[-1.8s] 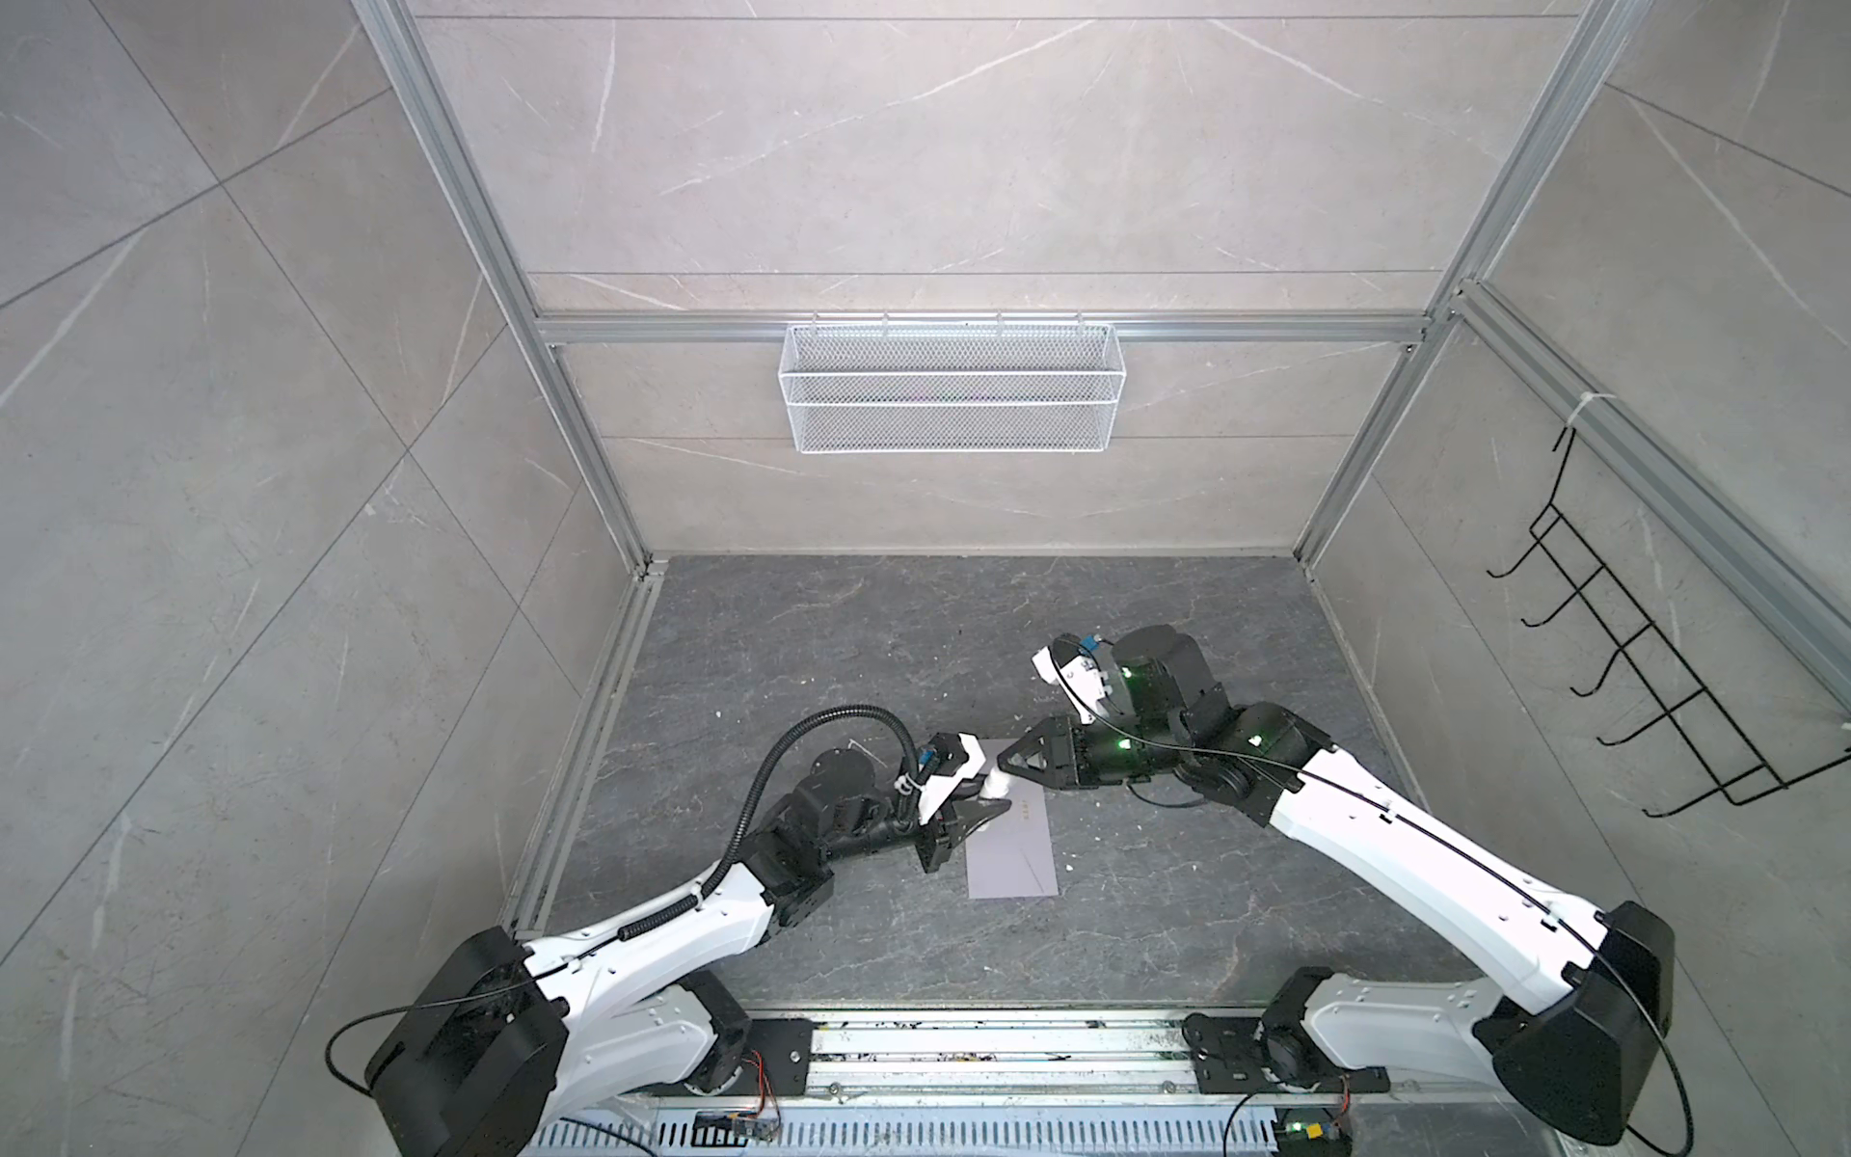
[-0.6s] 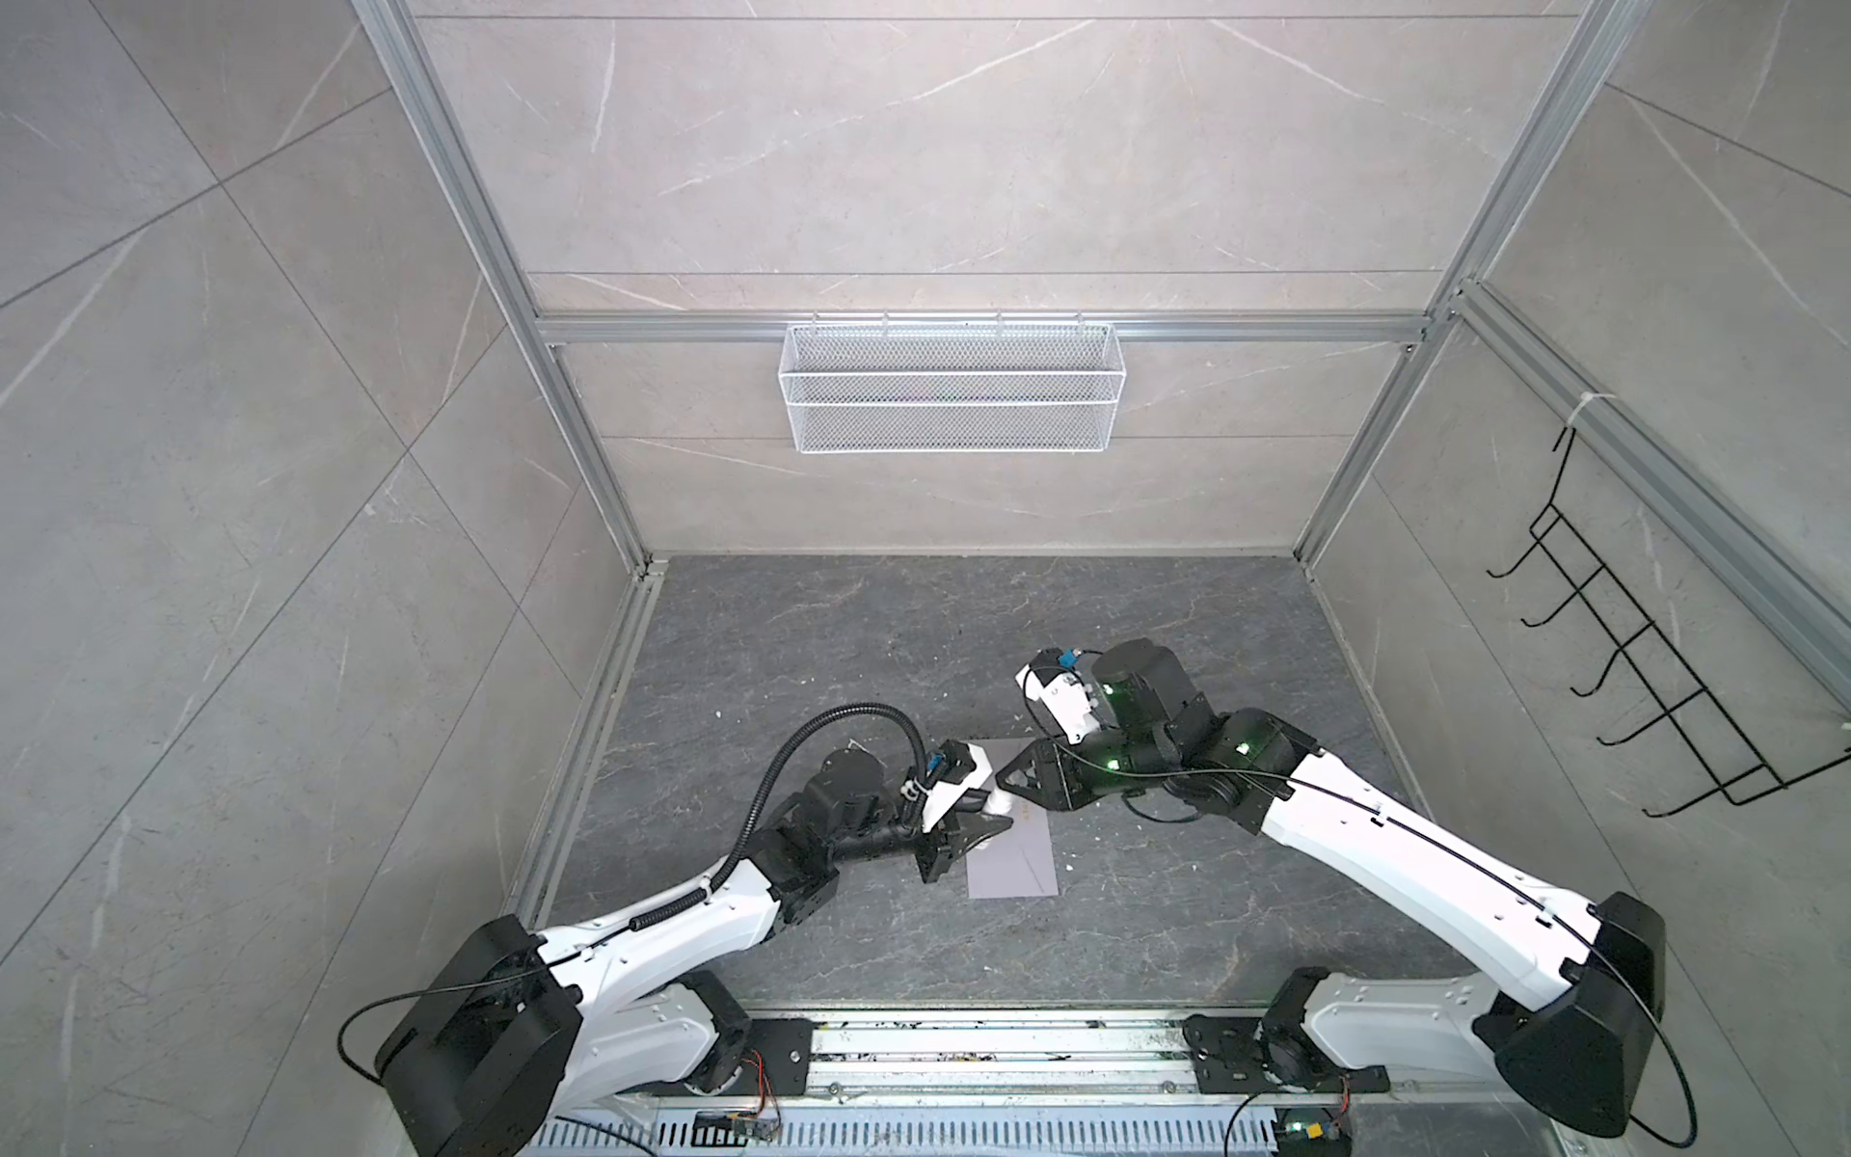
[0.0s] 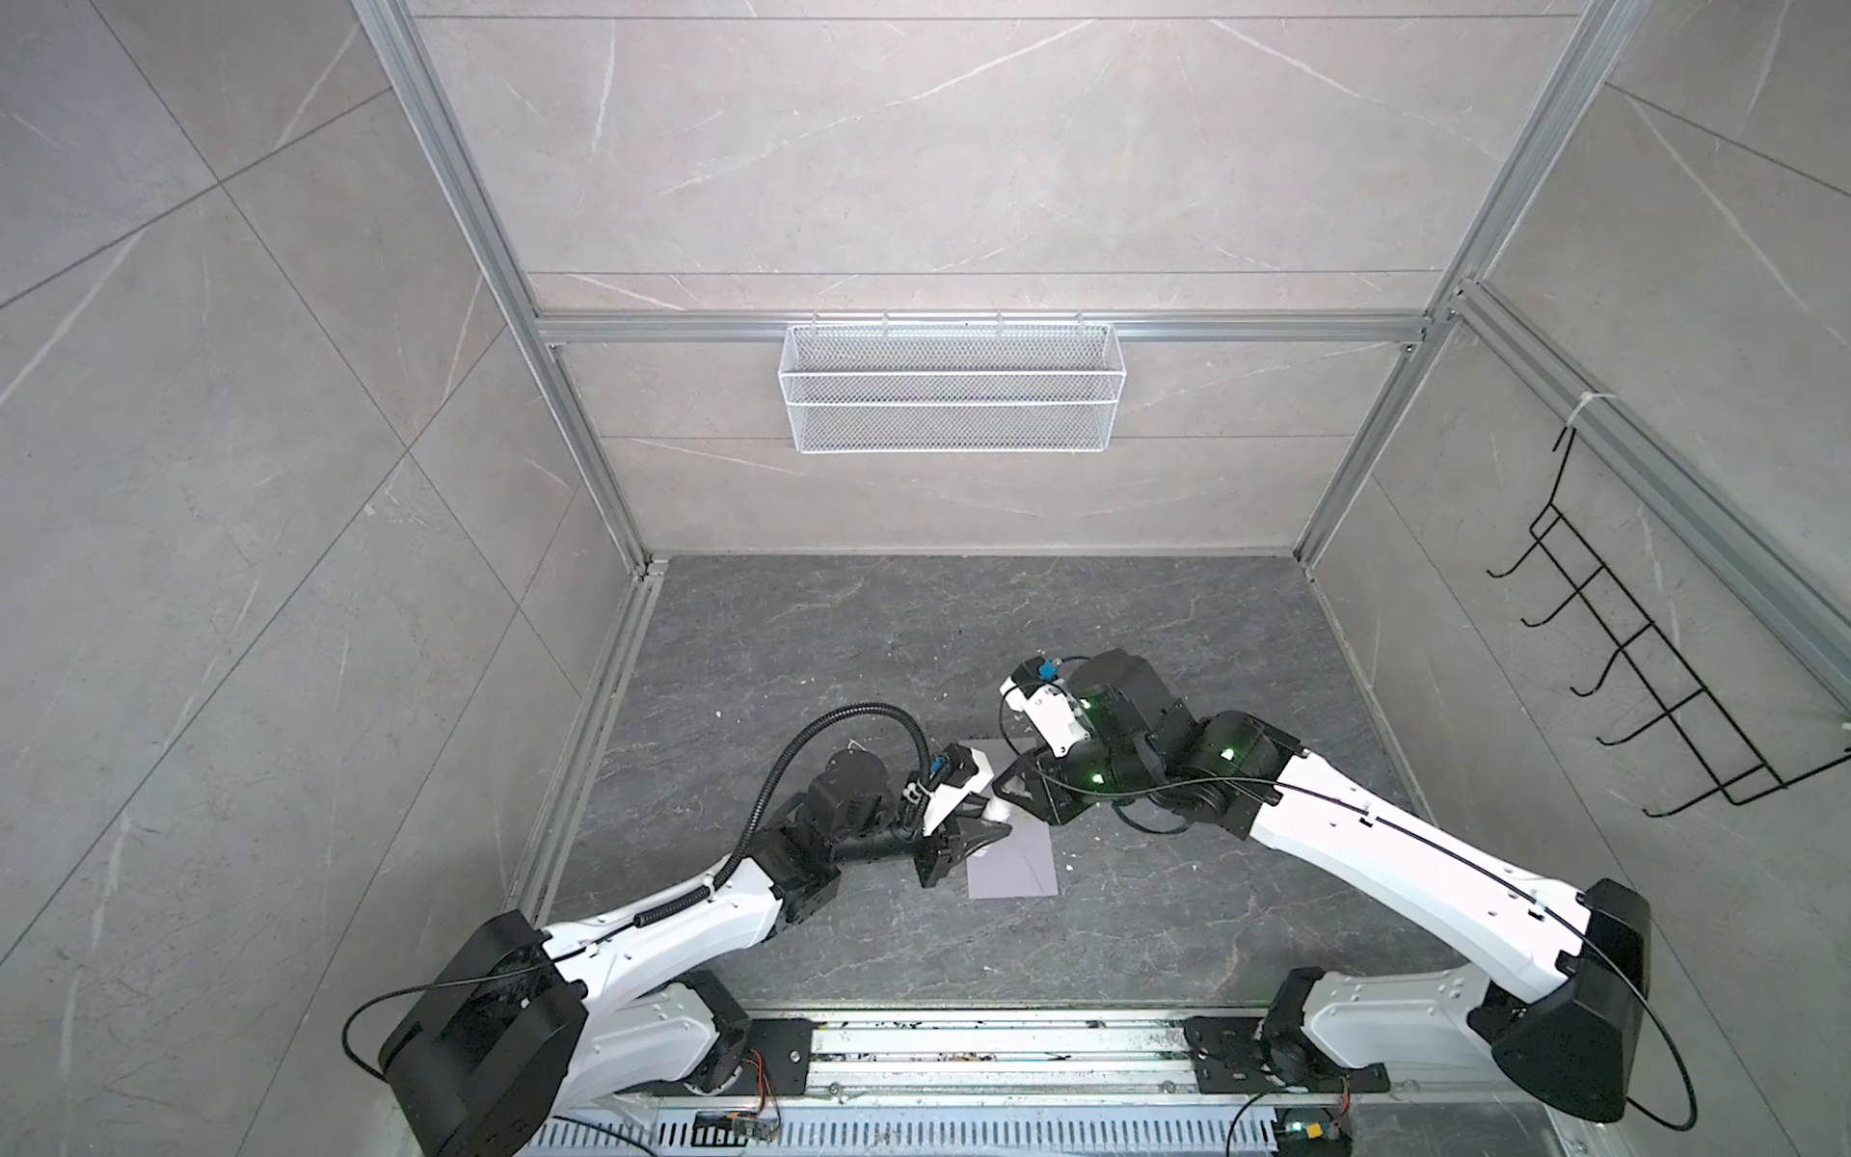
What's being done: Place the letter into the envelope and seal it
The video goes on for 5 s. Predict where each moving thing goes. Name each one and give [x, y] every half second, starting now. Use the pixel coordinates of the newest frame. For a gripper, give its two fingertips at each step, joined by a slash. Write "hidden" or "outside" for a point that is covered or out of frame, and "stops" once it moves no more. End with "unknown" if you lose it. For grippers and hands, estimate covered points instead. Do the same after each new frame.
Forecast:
white glue stick: [983, 816] [983, 816] [983, 816] [980, 816] [980, 816] [978, 796] [975, 772] [912, 755] [897, 752] stops
left gripper: [998, 807]/[1012, 830] [998, 807]/[1012, 830] [998, 807]/[1012, 830] [998, 804]/[1012, 824] [998, 804]/[1012, 824] [991, 786]/[1007, 805] [983, 764]/[1001, 781] [911, 754]/[931, 767] [894, 750]/[915, 761] stops
right gripper: [992, 787]/[1001, 798] [989, 790]/[998, 801] [989, 790]/[998, 801] [986, 798]/[995, 810] [986, 798]/[995, 810] [1008, 785]/[1015, 797] [1035, 769]/[1041, 781] [1028, 883]/[1041, 889] stops

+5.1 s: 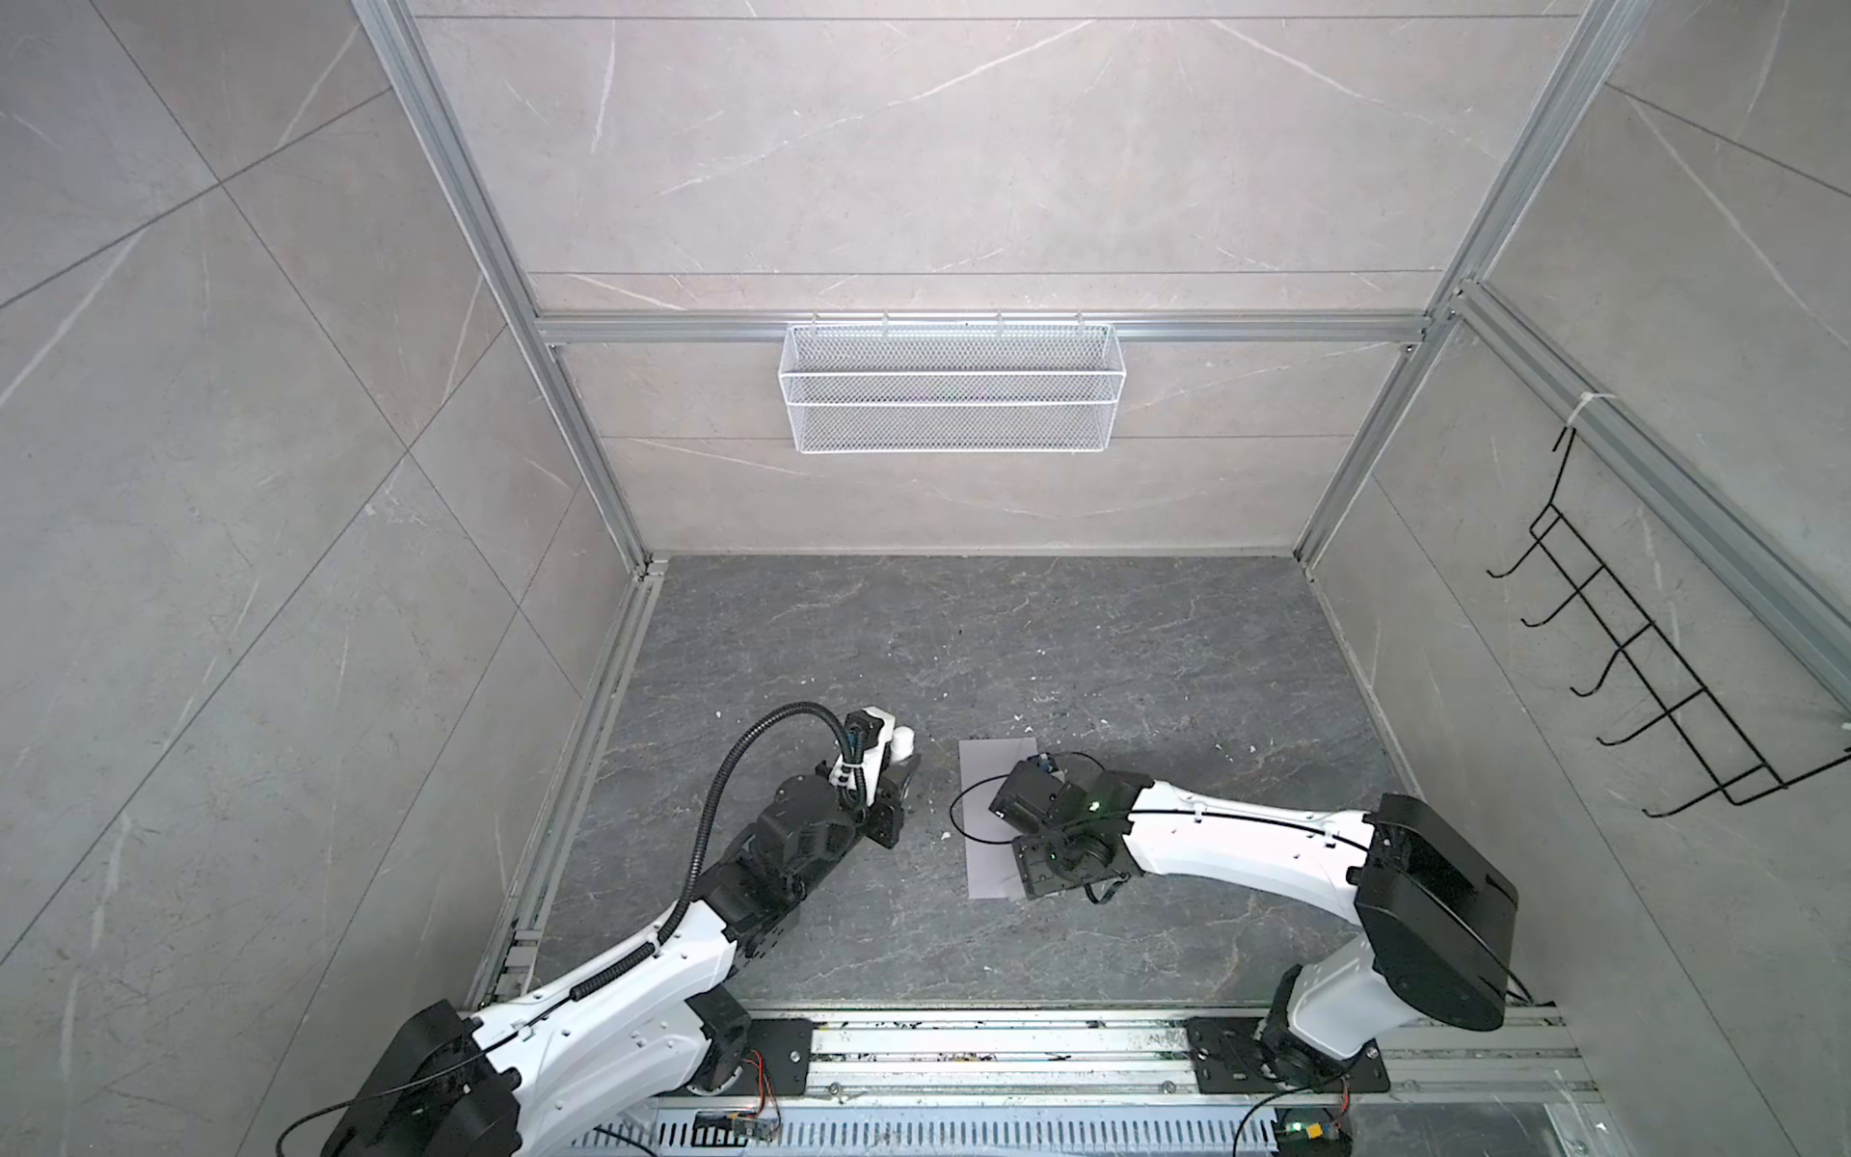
translucent glue cap: hidden hidden hidden [1006, 902] [1006, 949] hidden hidden hidden hidden hidden hidden
right gripper: [1024, 891]/[1038, 897] [1019, 892]/[1033, 898] [1017, 893]/[1031, 899] [1025, 891]/[1040, 895] [1022, 909]/[1037, 915] [1007, 979]/[1024, 978] [997, 990]/[1016, 990] [995, 983]/[1015, 983] [992, 969]/[1012, 972] [995, 955]/[1015, 955] [997, 946]/[1015, 948]

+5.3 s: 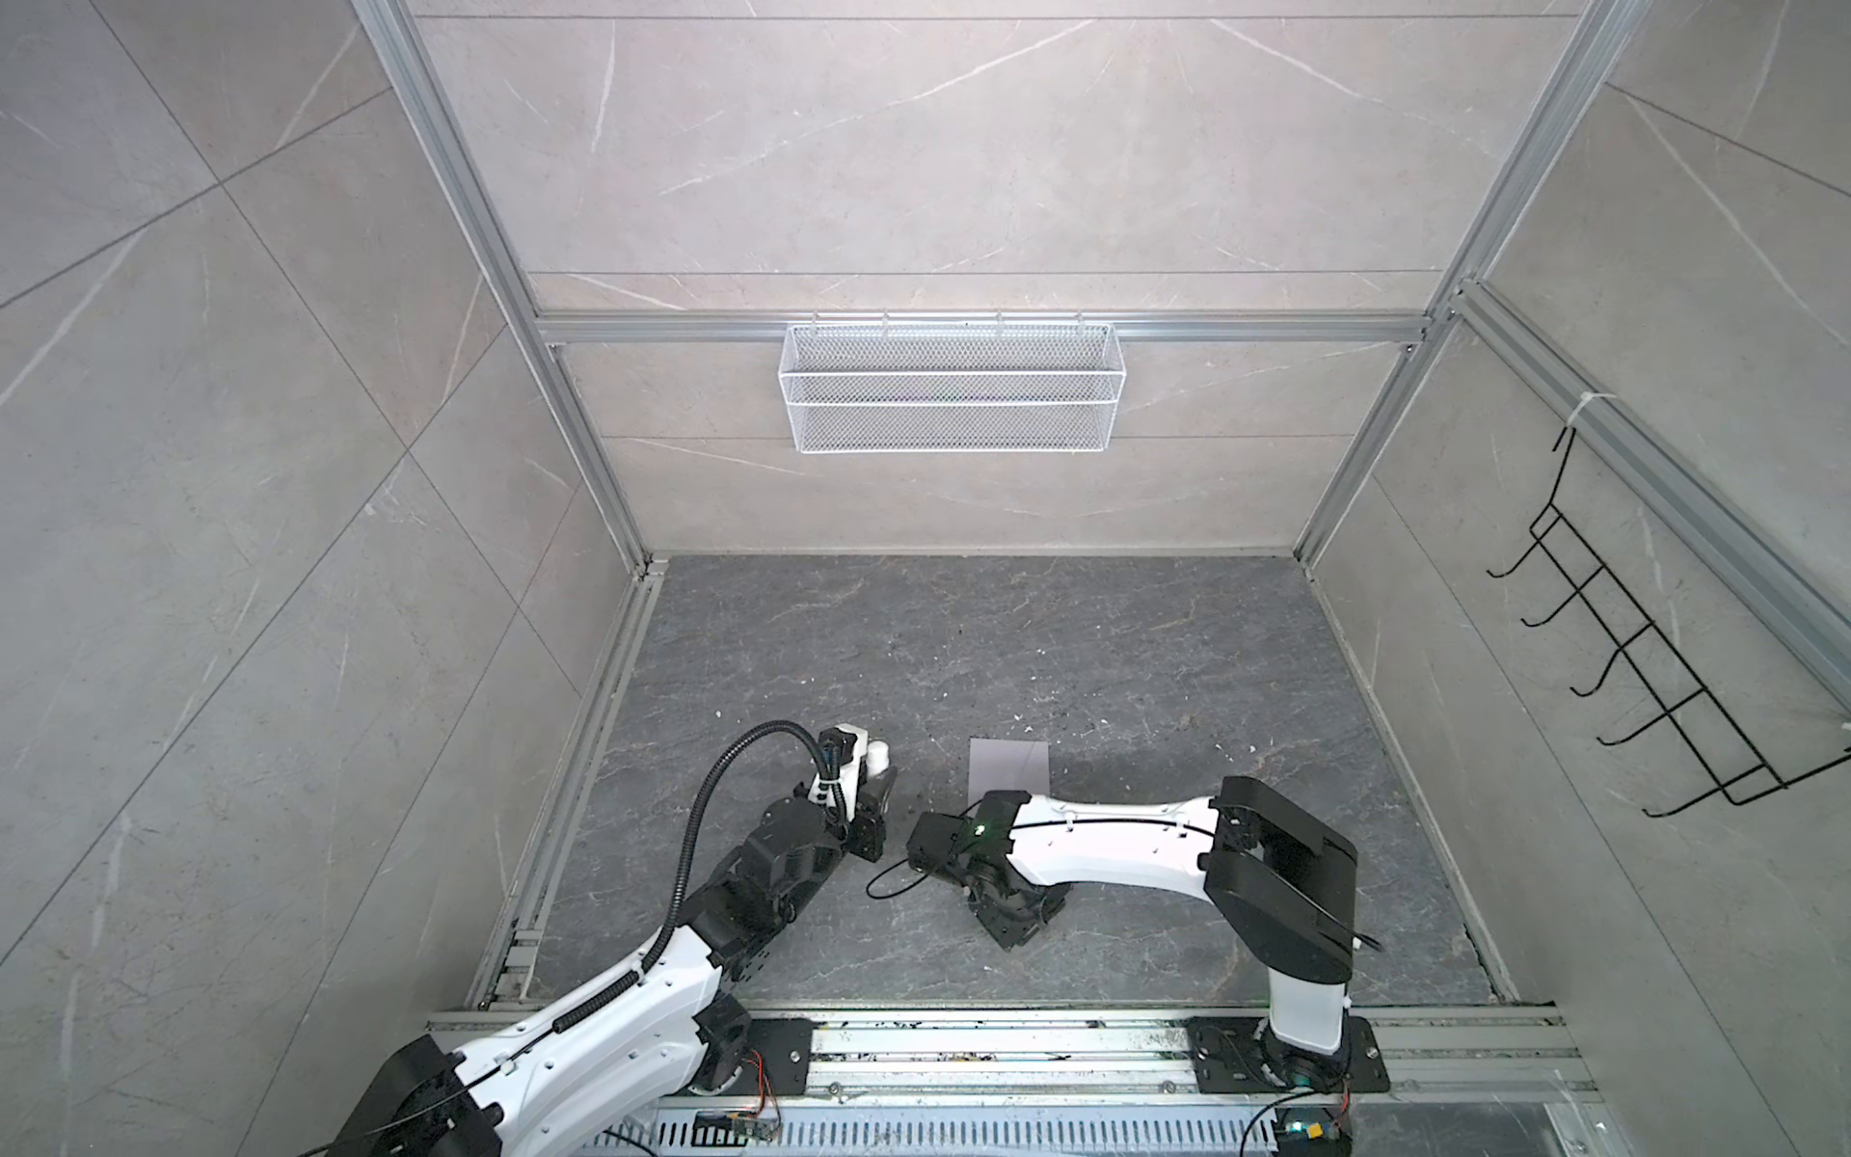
white glue stick: [876, 764] [885, 769] [957, 795] [995, 793] [992, 790] [992, 790] [990, 787] [989, 787] [975, 781] [914, 781] [908, 836]
translucent glue cap: hidden hidden hidden hidden hidden hidden [986, 740] [986, 746] [975, 752] [917, 764] hidden
left gripper: [873, 761]/[897, 772] [882, 767]/[905, 775] [963, 784]/[978, 798] [998, 778]/[1012, 795] [998, 775]/[1012, 793] [998, 772]/[1012, 790] [995, 770]/[1010, 787] [995, 769]/[1009, 787] [978, 769]/[992, 784] [908, 784]/[928, 793] [899, 830]/[923, 836]
right gripper: [1001, 946]/[1015, 946] [1021, 900]/[1035, 902] [1035, 714]/[1041, 726] [989, 697]/[992, 709] [978, 712]/[980, 723] [972, 726]/[978, 738] [972, 728]/[978, 740] [975, 729]/[980, 740] [1012, 729]/[1021, 743] [1018, 784]/[1030, 821] [1009, 790]/[1024, 833]

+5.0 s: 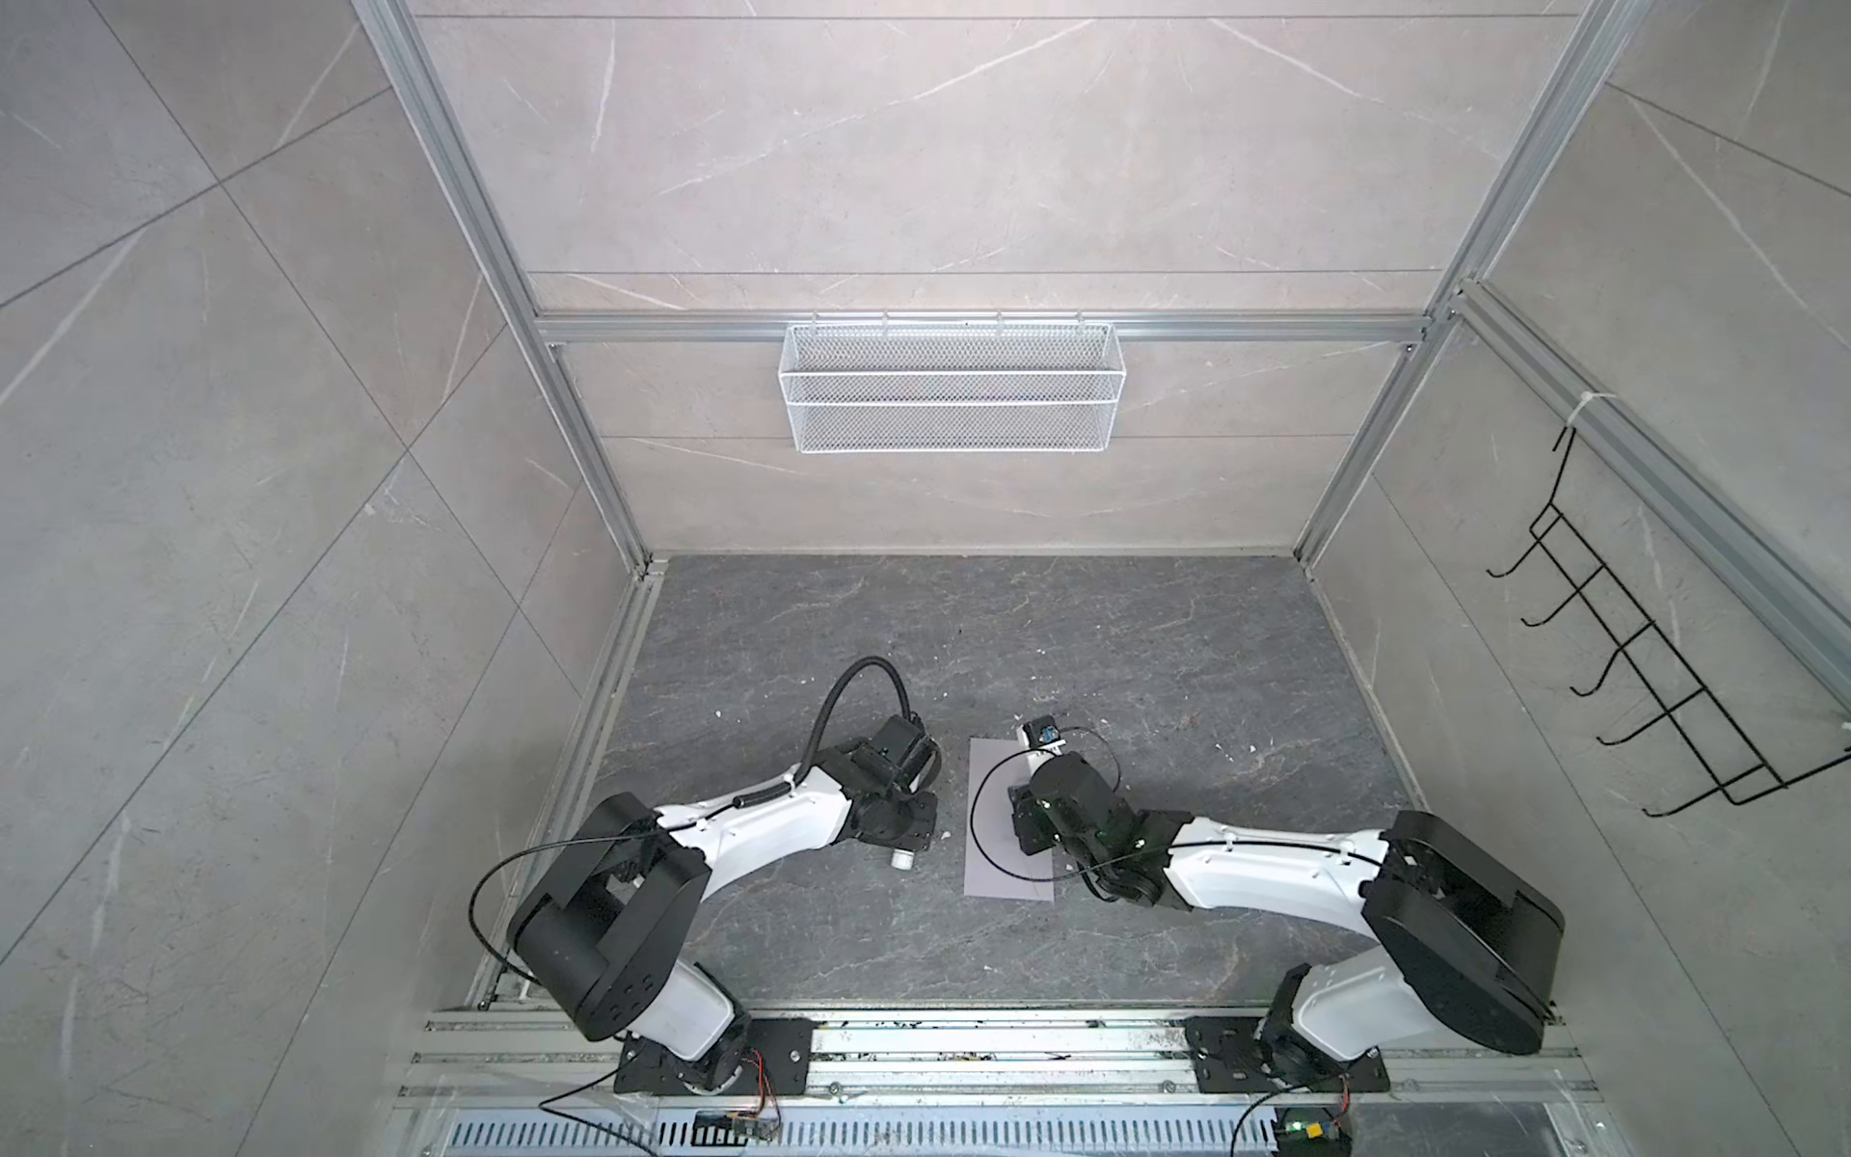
white glue stick: [908, 836] [934, 848] [954, 850] stops
left gripper: [899, 830]/[923, 836] [920, 795]/[952, 819] [952, 735]/[983, 752] [940, 726]/[978, 749] [909, 762]/[932, 795] [891, 783]/[909, 823] [886, 787]/[903, 830] [892, 788]/[907, 832] [916, 806]/[937, 843] [941, 845]/[977, 859] [938, 854]/[969, 864]
right gripper: [1009, 790]/[1024, 833] [1006, 804]/[1024, 842] [1001, 790]/[1021, 830] [1004, 781]/[1024, 821] [987, 807]/[1017, 850] [979, 838]/[1008, 863] [980, 842]/[1004, 860] [980, 838]/[1002, 857] [993, 820]/[1011, 841] [1017, 798]/[1034, 821] [1025, 797]/[1041, 818]

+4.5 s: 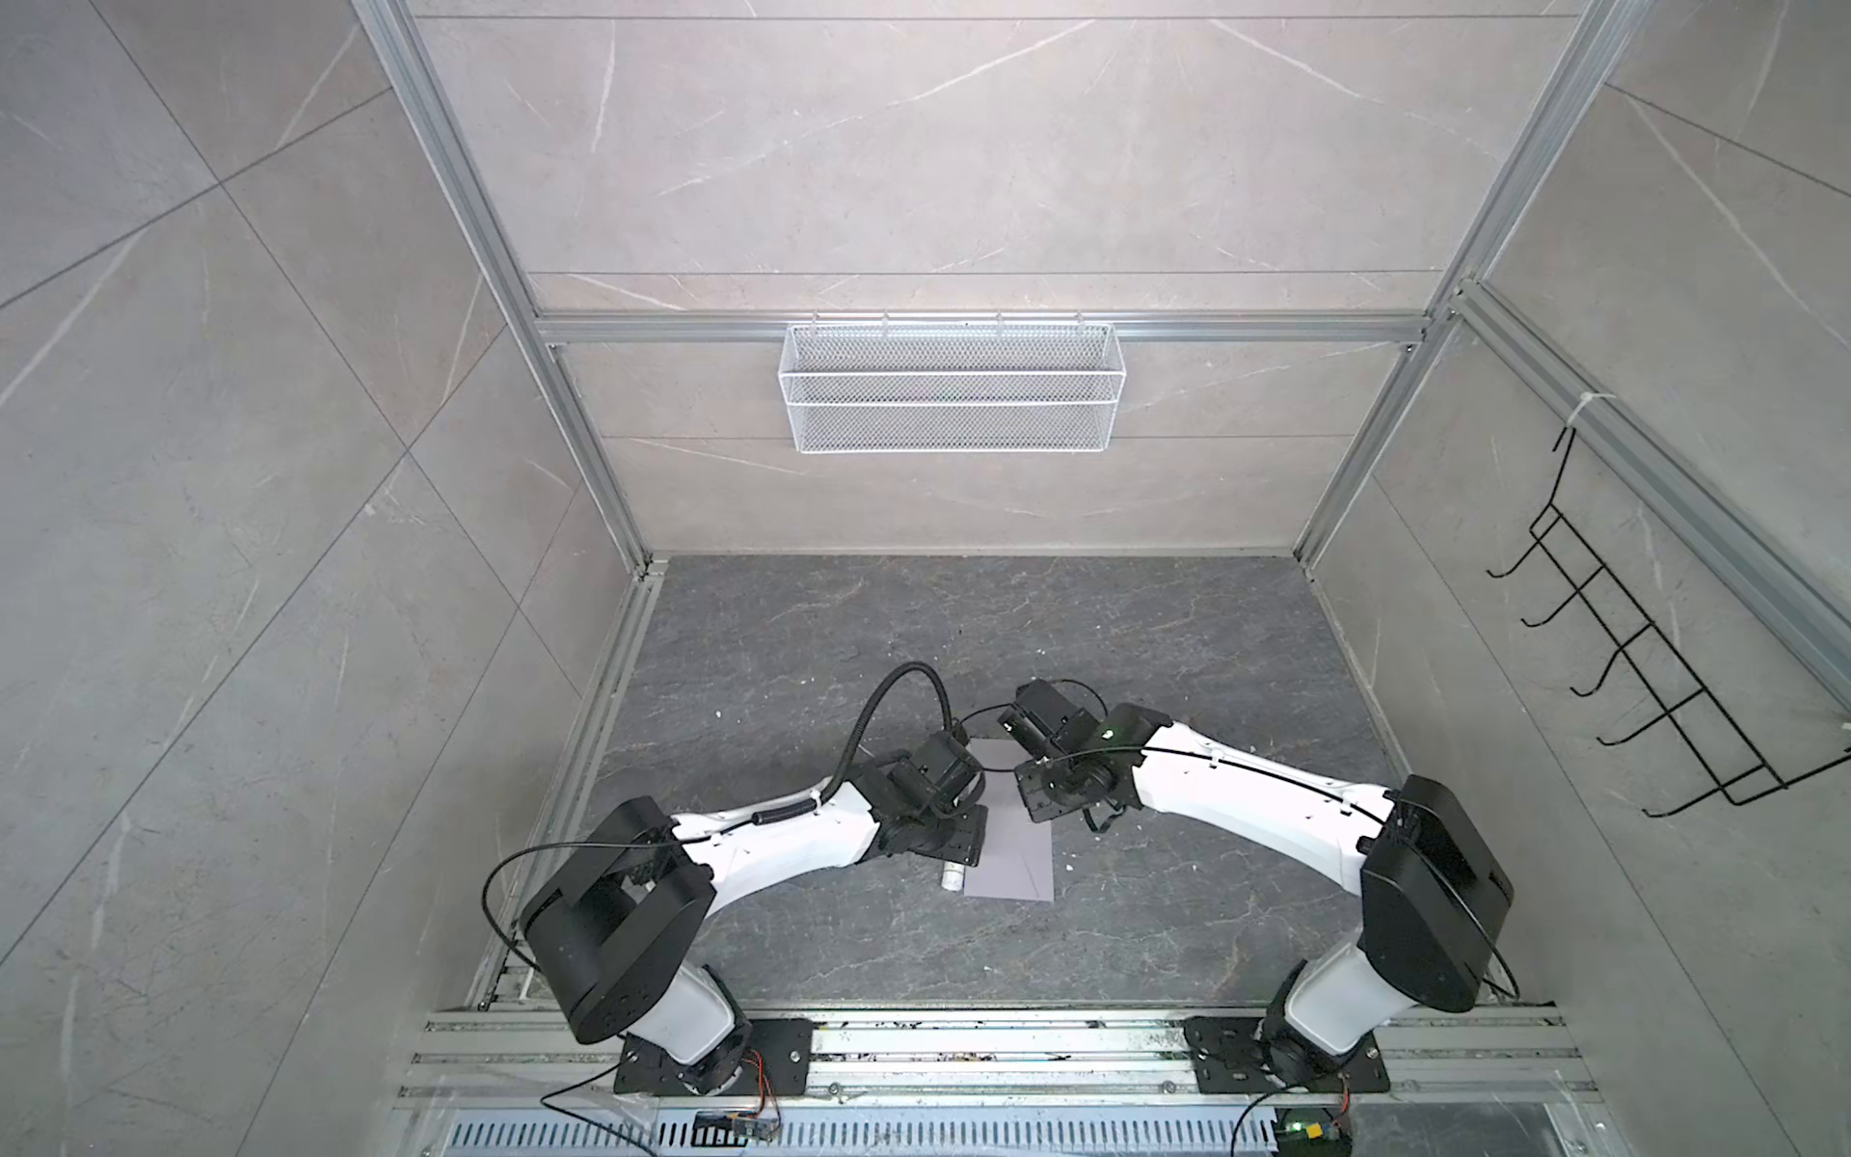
white glue stick: [954, 850] [949, 850] hidden hidden [969, 793] [968, 801] [967, 810] [966, 816] stops
translucent glue cap: hidden hidden hidden hidden [989, 773] [989, 781] [989, 789] [989, 796] [987, 798] [983, 802] [980, 813]
left gripper: [940, 848]/[978, 859] [938, 855]/[968, 864] [939, 853]/[961, 863] [947, 827]/[964, 838] [955, 802]/[969, 813] [957, 807]/[970, 819] [959, 812]/[971, 826] stops
right gripper: [1018, 798]/[1035, 821] [1025, 797]/[1041, 818] [1036, 785]/[1053, 809] [1023, 763]/[1035, 782] [1006, 744]/[1012, 756] [1001, 753]/[1007, 766] [996, 763]/[1002, 776] [991, 771]/[997, 785] [987, 777]/[995, 791] [983, 782]/[991, 796] [974, 793]/[983, 808]

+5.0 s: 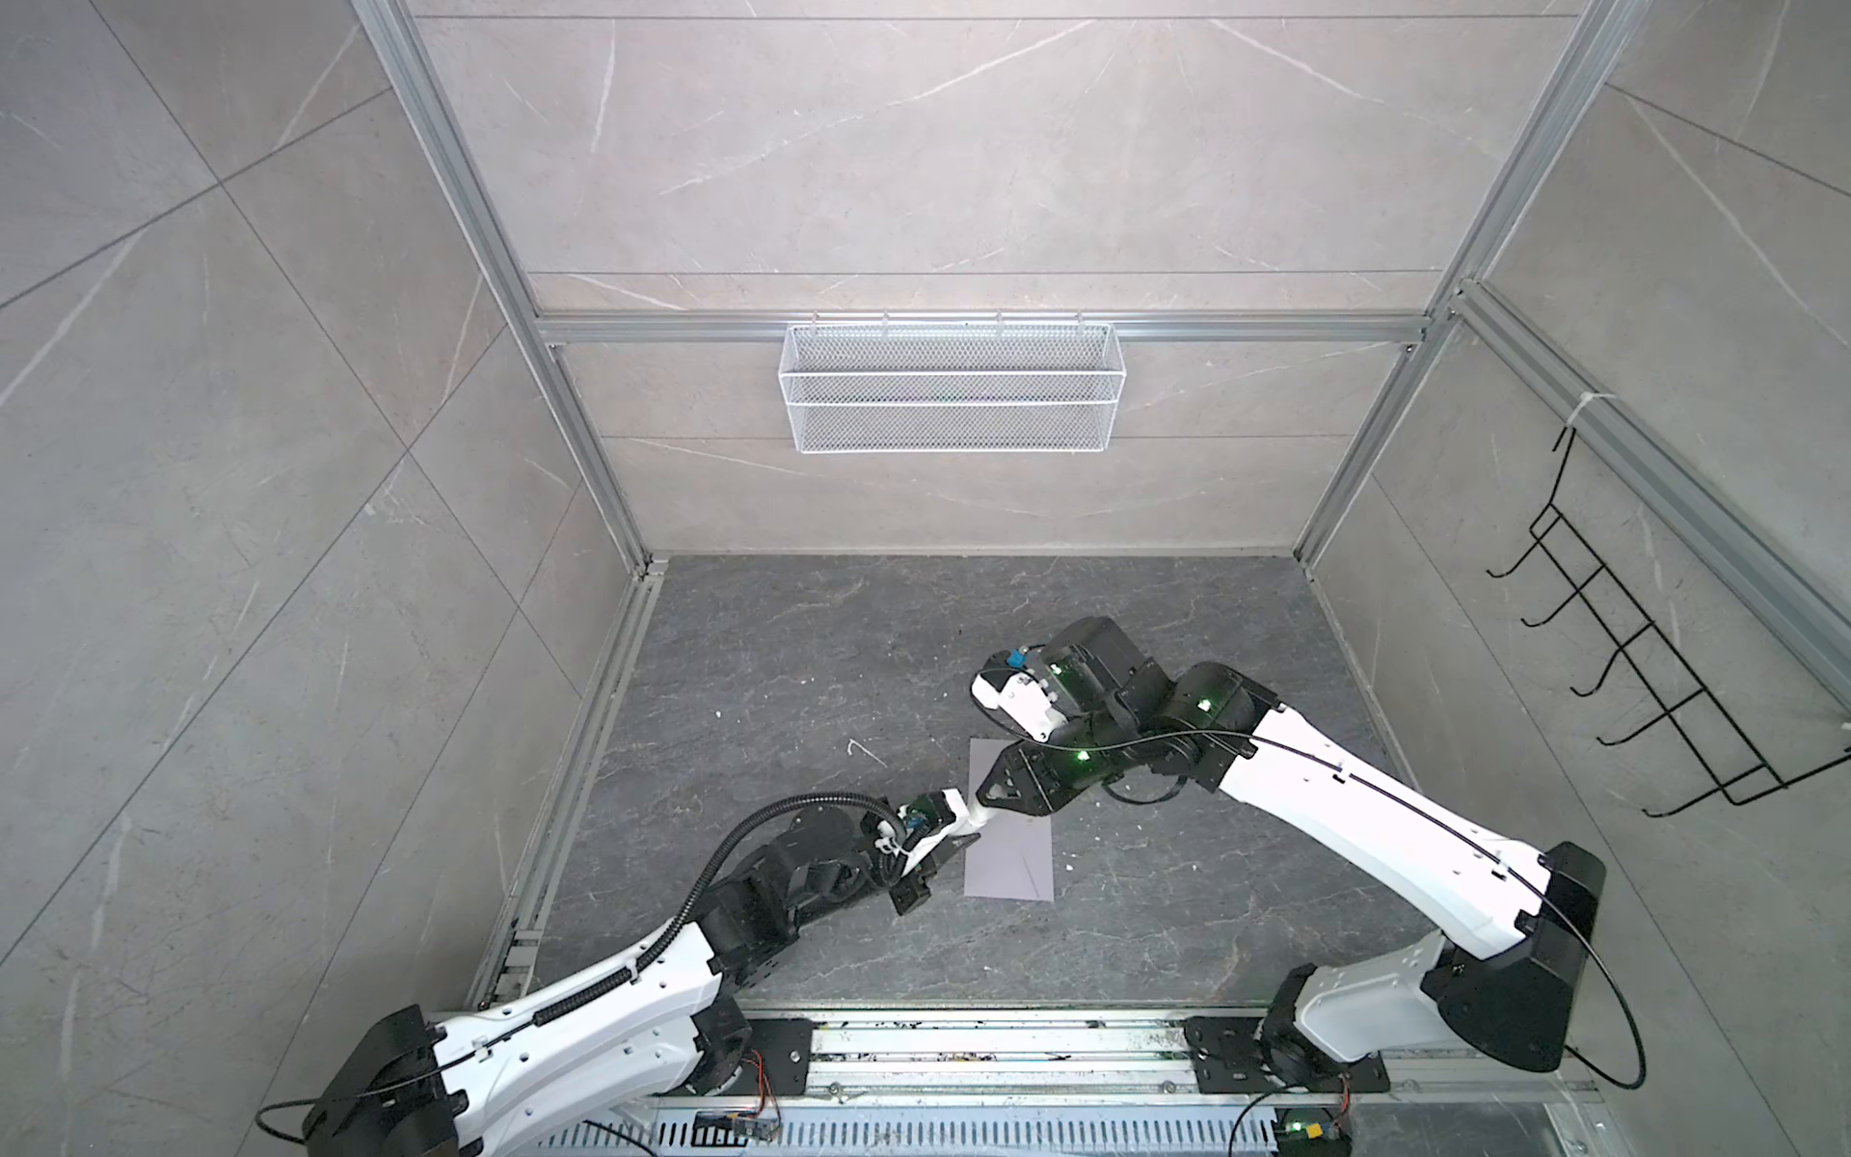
white glue stick: [960, 824] [957, 828] [954, 830] [953, 832] [952, 833] [954, 833] [957, 833] [960, 833] [960, 833] [944, 811] [923, 783]
translucent glue cap: [980, 813] [977, 822] [975, 827] [973, 831] [972, 835] [974, 836] [977, 836] [980, 836] [980, 838] [958, 804] [931, 761]
left gripper: [954, 824]/[966, 839] [953, 826]/[962, 842] [952, 827]/[960, 845] [950, 829]/[959, 846] [949, 830]/[957, 848] [951, 830]/[959, 848] [954, 830]/[962, 848] [957, 830]/[965, 848] [957, 830]/[966, 848] [939, 811]/[952, 824] [916, 787]/[933, 795]
right gripper: [975, 793]/[983, 807] [971, 802]/[982, 814] [969, 807]/[980, 819] [967, 810]/[979, 822] [966, 815]/[978, 826] [968, 817]/[979, 828] [971, 818]/[983, 830] [972, 819]/[983, 830] [969, 823]/[981, 835] [1014, 792]/[1023, 815] [1071, 751]/[1076, 788]

